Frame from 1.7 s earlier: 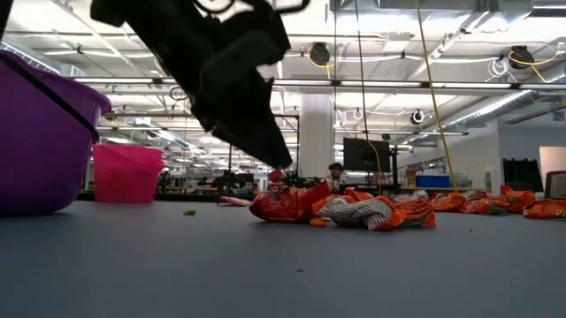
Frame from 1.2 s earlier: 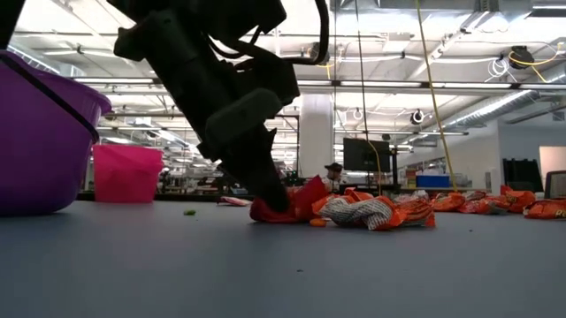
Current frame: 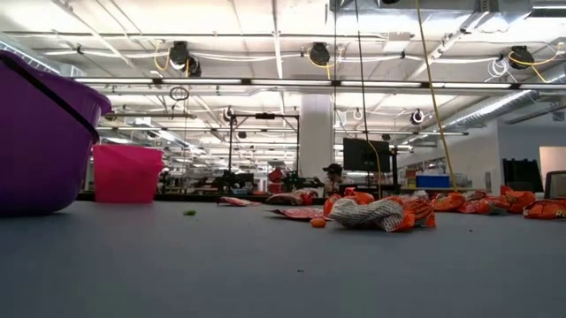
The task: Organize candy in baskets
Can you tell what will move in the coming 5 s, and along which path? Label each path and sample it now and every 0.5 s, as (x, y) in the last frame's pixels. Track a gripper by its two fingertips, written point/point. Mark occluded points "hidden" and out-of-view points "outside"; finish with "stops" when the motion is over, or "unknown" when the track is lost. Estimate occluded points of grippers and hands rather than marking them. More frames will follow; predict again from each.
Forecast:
robot's left gripper: outside outside outside outside outside outside outside (251, 126)/(264, 128) (289, 178)/(300, 182) (296, 187)/(315, 190) (305, 218)/(326, 225)

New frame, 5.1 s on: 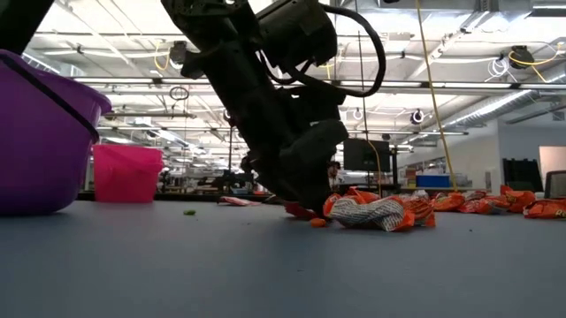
flat red Skittles packet: (311, 210) (316, 209) (317, 209) (308, 160) (289, 112) (230, 69) (172, 25) (157, 42) (127, 84) (134, 96) (126, 110)
orange candy packet: (405, 207) (405, 207) (405, 207) (416, 208) (424, 208) stops
orange candy packet: (400, 214) (400, 214) (400, 214) (416, 215) (430, 216) stops
robot's left gripper: (307, 217)/(328, 223) (313, 220)/(323, 223) (315, 220)/(317, 220) (319, 182)/(321, 183) (289, 107)/(290, 107) (214, 29)/(214, 28) (171, 28)/(172, 28) (155, 46)/(157, 46) (129, 87)/(130, 88) (141, 102)/(142, 102) (131, 105)/(132, 106)

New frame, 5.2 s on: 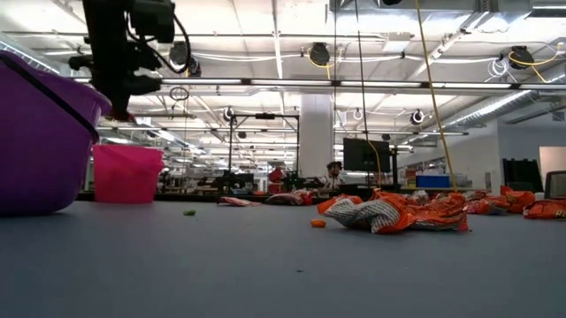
flat red Skittles packet: (119, 116) (128, 129) (124, 141) (124, 141) (129, 122) (136, 101) (142, 90) (132, 87) (107, 78) (96, 57) hidden
robot's left gripper: (120, 116)/(122, 117) (131, 132)/(132, 132) (128, 145)/(130, 145) (129, 145)/(130, 145) (133, 130)/(135, 130) (137, 100)/(139, 100) (142, 89)/(143, 89) (144, 87)/(145, 87) (97, 75)/(98, 73) (94, 38)/(94, 36) outside

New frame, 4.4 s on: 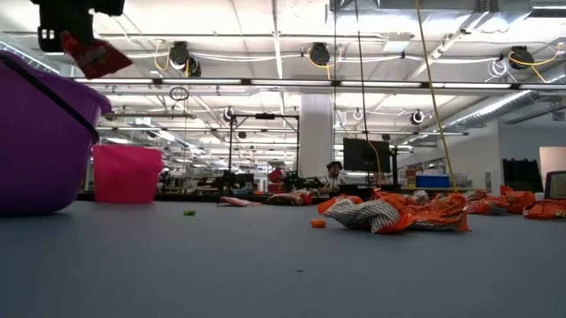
robot's left gripper: (91, 50)/(92, 47) outside outside outside outside outside outside outside outside outside outside
robot's right gripper: outside outside outside outside outside outside outside outside (357, 37)/(354, 51) (377, 126)/(377, 135) (379, 190)/(381, 196)

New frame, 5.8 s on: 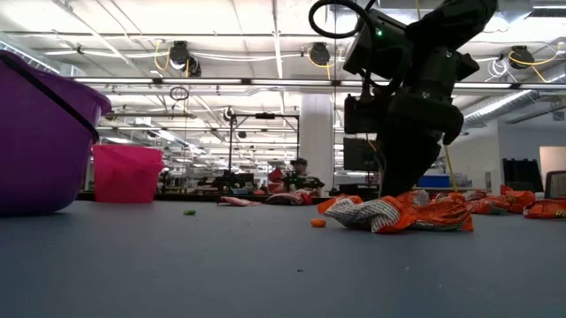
red and white candy packet: (403, 201) (348, 130) (314, 19) (306, 9) (299, 1) hidden hidden hidden hidden hidden hidden
robot's left gripper: outside (183, 10)/outside (212, 8)/outside outside outside outside outside outside outside outside outside
robot's right gripper: (384, 212)/(383, 213) (337, 113)/(337, 113) (307, 0)/(307, 1) outside outside outside outside outside outside outside outside

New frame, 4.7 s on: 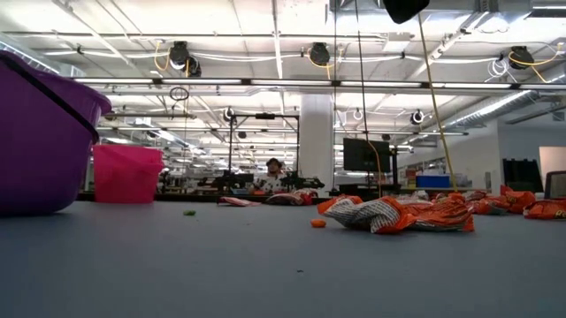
orange candy packet: (424, 208) (424, 208) (424, 208) (424, 208) (422, 209) (388, 157) (311, 24) hidden hidden hidden hidden
robot's right gripper: outside outside (389, 7)/(372, 29) (434, 157)/(409, 158) (421, 219)/(405, 212) (401, 192)/(399, 192) (316, 37)/(314, 39) outside outside outside outside

